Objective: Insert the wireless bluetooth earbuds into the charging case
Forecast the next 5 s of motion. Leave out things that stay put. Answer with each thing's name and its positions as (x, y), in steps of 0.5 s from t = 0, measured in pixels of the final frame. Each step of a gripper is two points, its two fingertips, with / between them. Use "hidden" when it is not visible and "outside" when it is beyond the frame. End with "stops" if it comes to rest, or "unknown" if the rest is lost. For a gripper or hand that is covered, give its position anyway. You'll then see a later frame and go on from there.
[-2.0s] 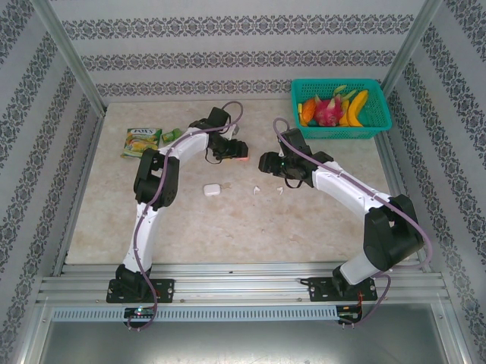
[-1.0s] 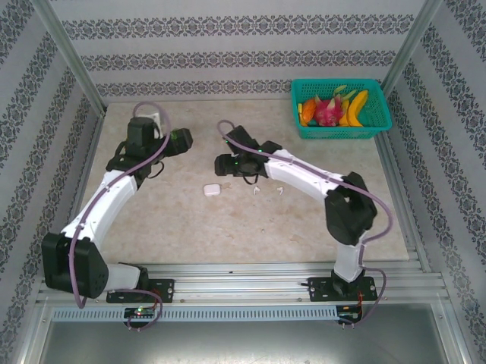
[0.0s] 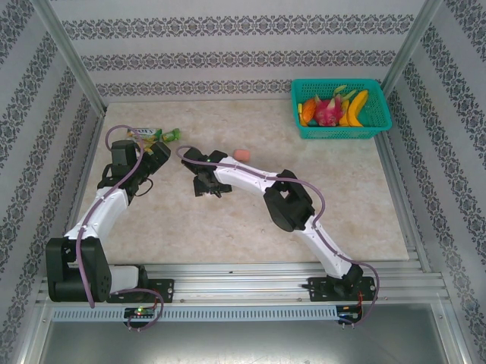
white charging case: (212, 190) (212, 190) (230, 174) (232, 163) hidden hidden hidden hidden hidden hidden hidden
robot's left gripper: (148, 167)/(165, 150) (152, 171)/(169, 154) (175, 190)/(190, 176) (210, 183)/(221, 178) (222, 168)/(230, 164) (228, 165)/(236, 162) (230, 166)/(237, 163) (233, 166)/(237, 164) (232, 169)/(239, 166) stops
robot's right gripper: (205, 191)/(224, 188) (209, 189)/(223, 188) (226, 173)/(240, 179) (228, 157)/(238, 167) (229, 159)/(238, 170) (232, 157)/(240, 169) (233, 158)/(238, 171) (233, 159)/(237, 173) stops

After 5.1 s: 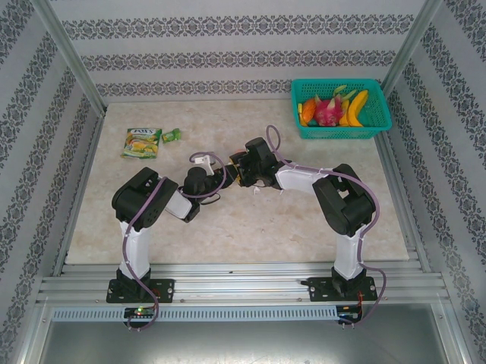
white charging case: hidden hidden (232, 165) (229, 155) (228, 149) (229, 149) (229, 150) (229, 150) (228, 148) stops
robot's left gripper: (232, 170)/(237, 167) (233, 169)/(236, 168) (232, 165)/(234, 164) (227, 148)/(229, 148) (228, 151)/(230, 151) (227, 149)/(229, 149) (228, 150)/(229, 150) (228, 150)/(229, 150) (228, 147)/(229, 147) (228, 144)/(229, 144) (228, 143)/(229, 143)
robot's right gripper: (233, 162)/(237, 175) (233, 163)/(237, 176) (247, 146)/(252, 162) (245, 153)/(255, 157) (232, 155)/(241, 156) (246, 154)/(254, 158) (242, 147)/(247, 149) (234, 152)/(238, 153) (233, 150)/(237, 151) (235, 144)/(237, 146) (233, 146)/(235, 147)

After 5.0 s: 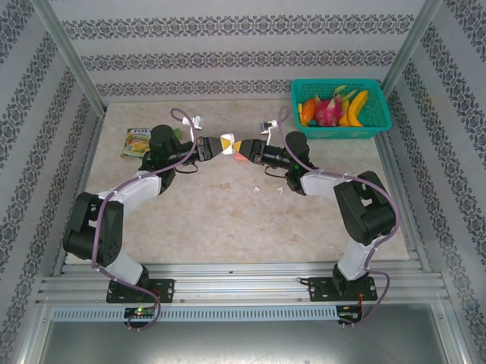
white charging case: (227, 144) (233, 141) (239, 138) (239, 148) (238, 157) (238, 165) (237, 164) (238, 164) (233, 165) (217, 151) (210, 157)
robot's left gripper: (228, 143)/(229, 143) (228, 142)/(229, 142) (224, 144)/(232, 144) (223, 126)/(233, 134) (227, 153)/(234, 158) (232, 162)/(236, 165) (235, 166)/(237, 168) (235, 168)/(236, 169) (230, 170)/(232, 171) (215, 156)/(219, 159) (210, 159)/(214, 161)
robot's right gripper: (233, 146)/(235, 147) (231, 147)/(232, 148) (242, 144)/(242, 144) (252, 137)/(252, 137) (247, 158)/(247, 158) (245, 163)/(245, 163) (244, 162)/(244, 162) (244, 162)/(244, 162) (256, 161)/(267, 155) (260, 170)/(275, 172) (254, 185)/(269, 188)

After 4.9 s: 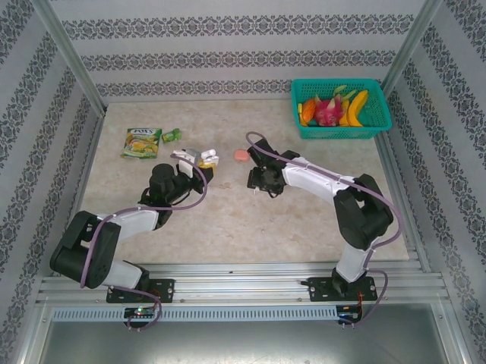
white charging case: (210, 158) (210, 153) (211, 149) (212, 150) (215, 151) (217, 152) (227, 154) (240, 137) (246, 128) stops
robot's left gripper: (210, 162)/(214, 165) (211, 154)/(215, 156) (212, 154)/(215, 157) (212, 155)/(216, 157) (212, 155)/(216, 157) (215, 157)/(218, 160) (226, 158)/(229, 162) (244, 140)/(248, 144) (246, 132)/(250, 136) stops
robot's right gripper: (255, 184)/(271, 187) (251, 184)/(265, 187) (253, 187)/(263, 190) (253, 186)/(262, 189) (255, 188)/(261, 190) (257, 185)/(261, 186) (261, 136)/(266, 136) (257, 122)/(260, 121) (248, 123)/(251, 122) stops

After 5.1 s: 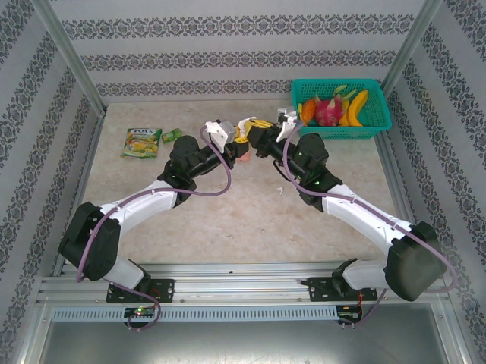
white charging case: (248, 127) (248, 127) (248, 127) (247, 130) (246, 132) (245, 134) (246, 134) (240, 134) (225, 135) (221, 135) (219, 135)
white earbud: hidden hidden hidden hidden hidden hidden (244, 139) (238, 139) (223, 140) (218, 140) (217, 140)
robot's left gripper: (248, 132)/(252, 136) (248, 131)/(252, 136) (249, 132)/(252, 137) (248, 133)/(252, 137) (247, 137)/(251, 142) (247, 139)/(250, 144) (247, 138)/(250, 143) (237, 140)/(241, 144) (223, 138)/(227, 142) (221, 140)/(225, 144) (219, 139)/(223, 143)
robot's right gripper: (248, 124)/(251, 123) (248, 124)/(251, 123) (245, 130)/(248, 129) (254, 131)/(262, 129) (249, 119)/(258, 118) (245, 126)/(254, 126) (249, 136)/(258, 136) (277, 128)/(288, 131) (278, 179)/(293, 182) (274, 187)/(286, 188) (275, 188)/(283, 189)

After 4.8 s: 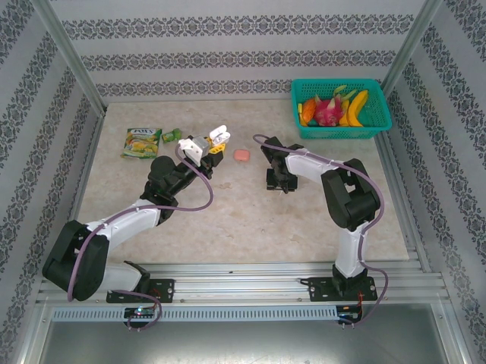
white charging case: (219, 135) (219, 135) (222, 138) (232, 144) (239, 138) stops
white earbud: (217, 140) (217, 140) (219, 143) (228, 148) (235, 142) stops
white earbud: (280, 190) (279, 189) hidden hidden hidden hidden hidden hidden hidden hidden (246, 137)
robot's left gripper: (219, 140)/(223, 143) (219, 140)/(223, 143) (221, 143)/(225, 146) (232, 150)/(235, 155) (239, 142)/(242, 146) stops
robot's right gripper: (274, 188)/(285, 189) (276, 188)/(281, 188) (278, 177)/(283, 177) (272, 129)/(278, 129) (256, 122)/(261, 121) (249, 124)/(254, 123) (247, 125)/(251, 124) (246, 127)/(250, 126) (241, 133)/(246, 131) (239, 130)/(252, 126) (252, 92)/(264, 92)

